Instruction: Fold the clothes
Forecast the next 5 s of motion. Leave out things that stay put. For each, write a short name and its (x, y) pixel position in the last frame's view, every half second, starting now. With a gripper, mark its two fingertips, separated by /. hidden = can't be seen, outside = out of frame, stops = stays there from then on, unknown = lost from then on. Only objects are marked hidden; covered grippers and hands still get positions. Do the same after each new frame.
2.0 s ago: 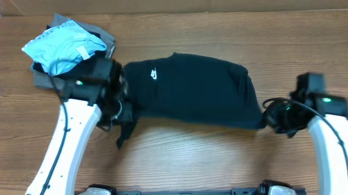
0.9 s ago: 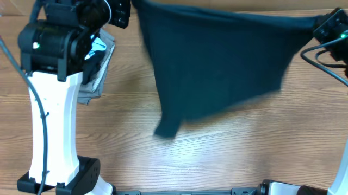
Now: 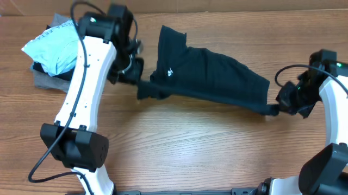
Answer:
black T-shirt with white logo: (201, 76) (200, 88) (198, 99) (198, 103) (197, 103) (192, 102) (192, 100) (191, 98) stops
robot's left gripper: (132, 84)/(133, 84) (132, 139)/(132, 139) (126, 137)/(146, 136) (133, 88)/(148, 89) (144, 88)/(145, 88) (110, 74)/(111, 73) (119, 74)/(126, 71) (118, 63)/(129, 62) (116, 87)/(123, 86) (88, 104)/(105, 101) (102, 124)/(116, 119)
robot's right gripper: (277, 109)/(278, 109) (278, 125)/(279, 126) (271, 106)/(290, 119) (267, 93)/(284, 106) (267, 94)/(283, 107) (270, 81)/(286, 93) (252, 82)/(263, 90) (254, 85)/(255, 85) (277, 92)/(287, 102) (277, 111)/(283, 118) (259, 140)/(265, 148)

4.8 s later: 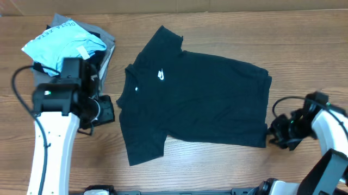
black T-shirt with white logo: (190, 97) (190, 97) (190, 96) (190, 96) (192, 94) (193, 92) (195, 84) (195, 82) (195, 82) (196, 83) (198, 85)
robot's left gripper: (100, 120)/(112, 116) (107, 136)/(121, 130) (112, 146)/(125, 139) (129, 154)/(133, 151) (127, 145)/(127, 145) (127, 117)/(127, 117) (127, 88)/(127, 88) (133, 77)/(134, 76) (131, 87)/(139, 83) (125, 105)/(135, 101) (114, 106)/(126, 103)
robot's right gripper: (263, 135)/(269, 141) (260, 146)/(260, 146) (269, 135)/(269, 135) (270, 133)/(270, 134) (266, 139)/(266, 139) (264, 124)/(264, 124) (272, 107)/(272, 107) (269, 104)/(269, 104) (264, 95)/(273, 113) (264, 117)/(270, 125) (259, 125)/(259, 125)

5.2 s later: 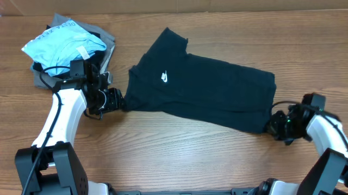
robot's left gripper: (113, 108)/(125, 104) (127, 100)/(141, 101) (143, 99)/(154, 100) (149, 107)/(155, 108) (150, 103)/(158, 104) (153, 103)/(156, 104) (157, 96)/(157, 96) (168, 82)/(169, 82) (156, 94)/(165, 97) (162, 97)/(163, 97) (172, 80)/(180, 83)
robot's right gripper: (265, 129)/(265, 129) (271, 126)/(271, 126) stops

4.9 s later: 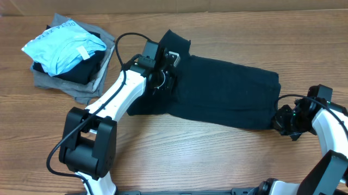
robot's left gripper: (171, 81)/(176, 83) (161, 97)/(167, 99) (162, 99)/(163, 99) (179, 78)/(179, 78) (172, 83)/(172, 83) (184, 82)/(187, 83) (159, 81)/(164, 82) (147, 77)/(158, 79) (159, 67)/(159, 67) (144, 81)/(157, 82) (123, 100)/(135, 99)
robot's right gripper: (271, 125)/(271, 125) (271, 126)/(271, 126) (271, 125)/(271, 125) (271, 125)/(271, 125) (271, 124)/(271, 124) (271, 125)/(271, 125) (271, 125)/(271, 125) (271, 124)/(271, 125) (271, 124)/(271, 125) (270, 124)/(272, 126) (269, 119)/(281, 133)

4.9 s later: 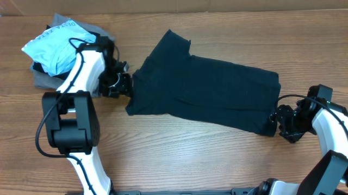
black T-shirt with white logo: (203, 88) (203, 88) (201, 89) (198, 89) (193, 90) (192, 92) (192, 92) (193, 92) (194, 94) (196, 97) (199, 99)
robot's left gripper: (120, 98)/(133, 96) (134, 106)/(134, 106) (128, 104)/(128, 104) (126, 103)/(126, 103) (119, 97)/(119, 97) (111, 99)/(122, 100) (113, 88)/(123, 88) (119, 104)/(125, 104) (117, 106)/(118, 106) (114, 110)/(121, 110) (117, 89)/(126, 88)
robot's right gripper: (268, 120)/(280, 134) (269, 121)/(281, 134) (262, 131)/(269, 139) (262, 138)/(262, 139) (270, 136)/(270, 136) (266, 122)/(277, 134) (252, 138)/(258, 144) (252, 143)/(252, 143) (267, 142)/(267, 143) (266, 139)/(276, 149) (256, 126)/(261, 131)

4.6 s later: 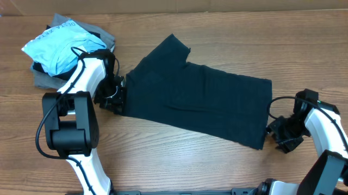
black T-shirt with white logo: (196, 97) (200, 99) (204, 101) (208, 103) (208, 103) (208, 103) (208, 103) (208, 102) (209, 105) (210, 106) (209, 108)
robot's left gripper: (114, 111)/(122, 111) (118, 85)/(127, 84) (126, 82)/(135, 81) (147, 56)/(162, 59) (161, 43)/(174, 47) (173, 47)/(182, 50) (176, 52)/(176, 52) (171, 46)/(172, 46) (169, 53)/(169, 53) (165, 59)/(165, 59) (158, 71)/(158, 71)
robot's right gripper: (264, 135)/(275, 146) (256, 126)/(259, 130) (259, 140)/(259, 140) (276, 107)/(283, 116) (272, 100)/(280, 109) (273, 103)/(281, 112) (289, 81)/(299, 90) (286, 74)/(297, 83) (277, 79)/(282, 83) (283, 78)/(283, 78) (284, 92)/(284, 92)

